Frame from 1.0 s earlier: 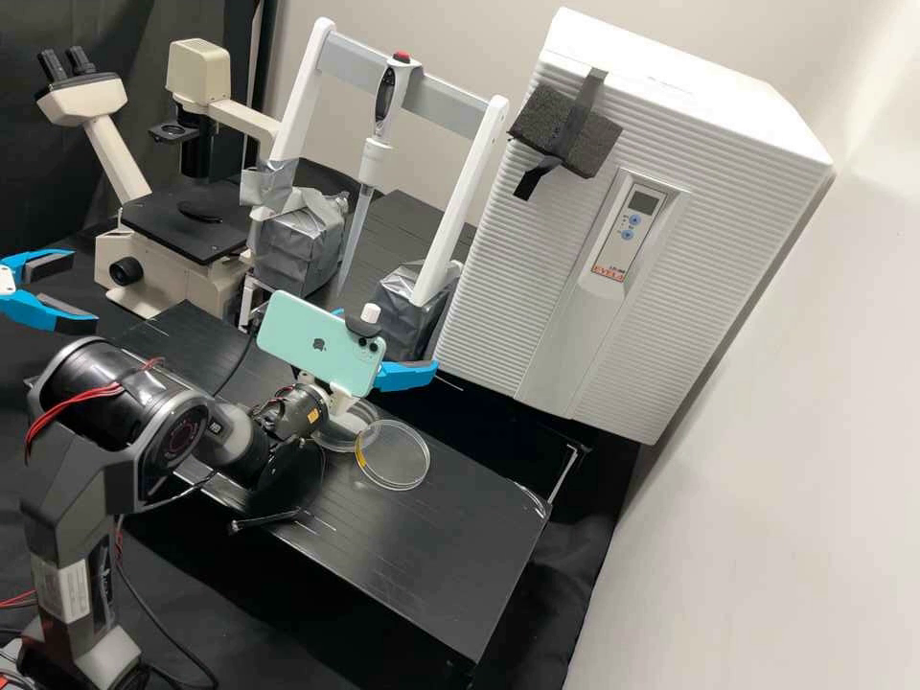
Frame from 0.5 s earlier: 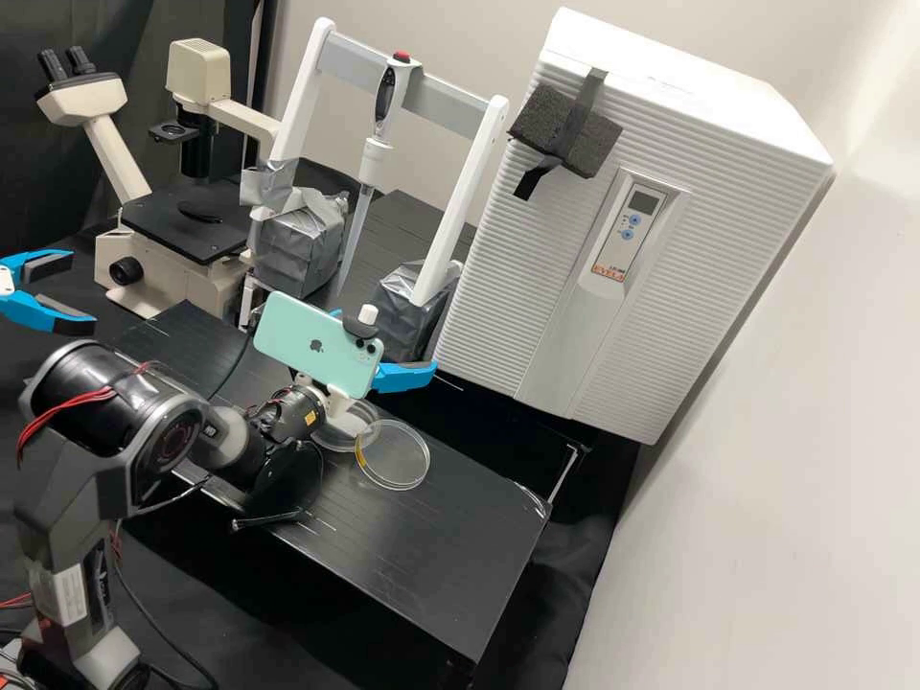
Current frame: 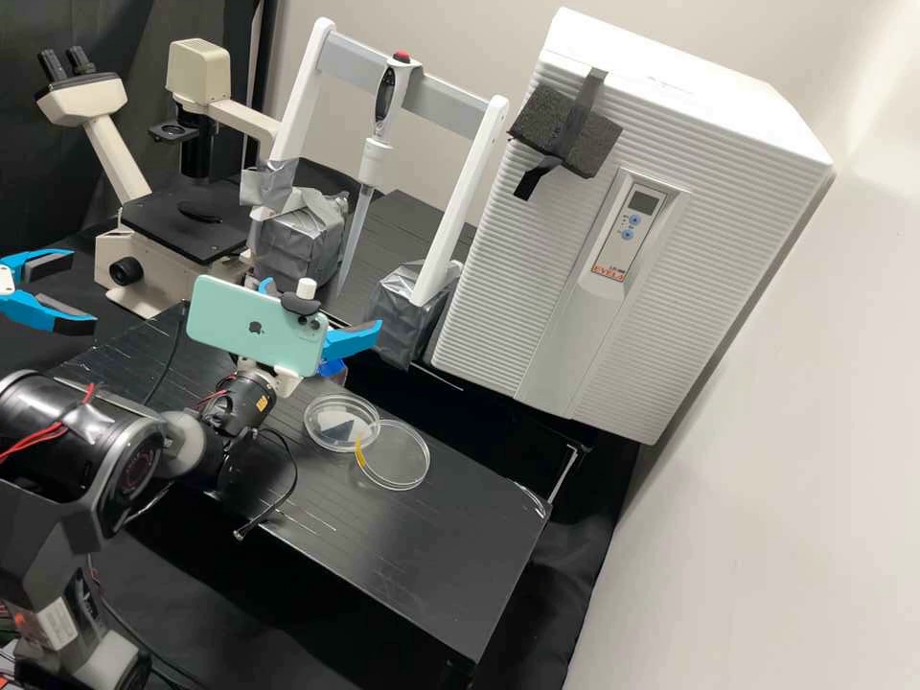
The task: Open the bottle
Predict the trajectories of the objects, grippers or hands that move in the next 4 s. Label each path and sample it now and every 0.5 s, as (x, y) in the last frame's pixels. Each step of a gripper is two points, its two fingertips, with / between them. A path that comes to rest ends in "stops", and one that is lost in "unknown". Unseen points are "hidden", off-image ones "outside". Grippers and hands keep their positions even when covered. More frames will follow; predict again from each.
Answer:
robot's left gripper: (74, 321)/(53, 257) (74, 323)/(55, 259) (76, 323)/(58, 256) (76, 321)/(59, 254) (76, 322)/(59, 254) (76, 322)/(59, 254) (76, 322)/(59, 254) (77, 323)/(61, 255) (83, 319)/(69, 246)
robot's right gripper: (383, 330)/(259, 281) (367, 351)/(243, 304) (328, 327)/(290, 313) (328, 331)/(290, 316) (335, 334)/(297, 319) (344, 338)/(307, 322) (340, 331)/(302, 316) (329, 310)/(288, 294) (289, 362)/(246, 350)

